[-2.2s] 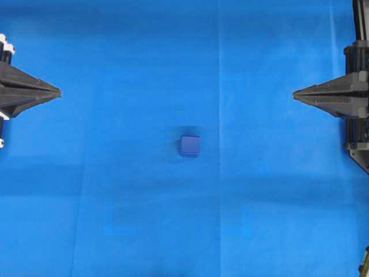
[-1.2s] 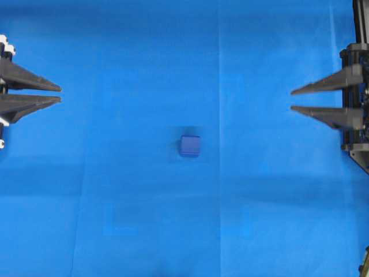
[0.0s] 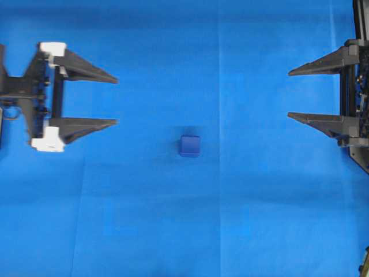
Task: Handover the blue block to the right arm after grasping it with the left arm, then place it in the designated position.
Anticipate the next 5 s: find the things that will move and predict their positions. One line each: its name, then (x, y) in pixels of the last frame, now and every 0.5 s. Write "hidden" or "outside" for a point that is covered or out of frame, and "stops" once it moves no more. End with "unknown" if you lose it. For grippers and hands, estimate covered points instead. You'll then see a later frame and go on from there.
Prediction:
robot's left gripper: (99, 101) (173, 103) (198, 107) (200, 117) (195, 126) (195, 126) (195, 126) (195, 126) (197, 131) (190, 140) (189, 147)
robot's right gripper: (304, 95) (302, 95) (302, 95) (300, 96) (299, 97) (299, 97) (298, 97) (298, 97) (296, 98) (294, 97) (292, 97)

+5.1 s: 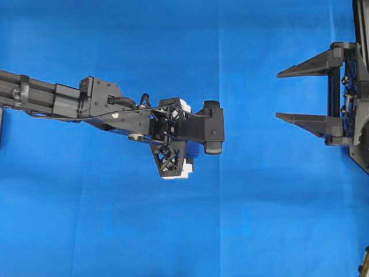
blue block: (190, 146) (190, 146) (189, 145) (189, 138) (189, 132) (188, 128) (187, 124) (184, 119) (181, 115) (178, 111) (163, 101)
robot's left gripper: (189, 148) (188, 148) (188, 148) (189, 140) (186, 128) (184, 124) (185, 123) (185, 123) (181, 123) (173, 113) (152, 101)

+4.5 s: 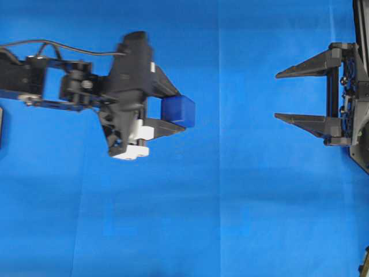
blue block: (178, 111) (163, 101) (157, 97) stops
robot's left gripper: (173, 113) (152, 101) stops
robot's right gripper: (290, 97) (290, 97) (290, 97) (290, 98) (290, 100) (292, 102) (293, 103) (293, 103) (293, 103) (279, 107) (221, 103)

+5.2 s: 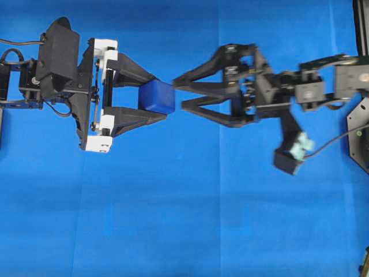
blue block: (157, 97) (157, 97) (157, 97) (158, 96) (166, 95) (183, 93) (227, 83) (236, 81) (239, 81) stops
robot's right gripper: (191, 101) (167, 100) (166, 101) (167, 99) (166, 98) (195, 95) (243, 84) (242, 84) (247, 81) (247, 86) (247, 85)

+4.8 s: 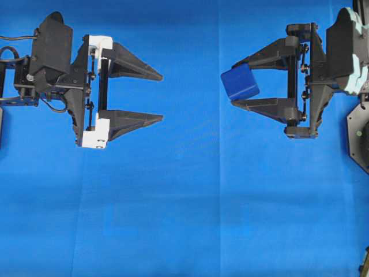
blue block: (240, 83) (240, 83) (240, 83) (243, 86) (250, 95) (251, 98) (251, 98) (251, 98) (231, 111) (207, 130) (189, 142)
robot's right gripper: (247, 86) (247, 85) (247, 85) (248, 86) (256, 99) (256, 100) (256, 100) (256, 100) (239, 111) (206, 136) (193, 146)

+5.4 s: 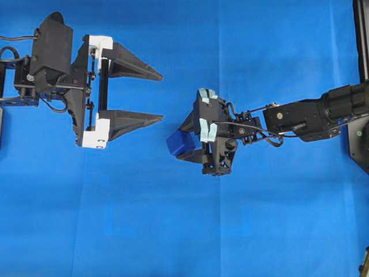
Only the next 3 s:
blue block: (180, 144) (183, 144) (186, 143) stops
robot's right gripper: (185, 146) (184, 147) (183, 146) (185, 143) (211, 124) (247, 105) (245, 101)

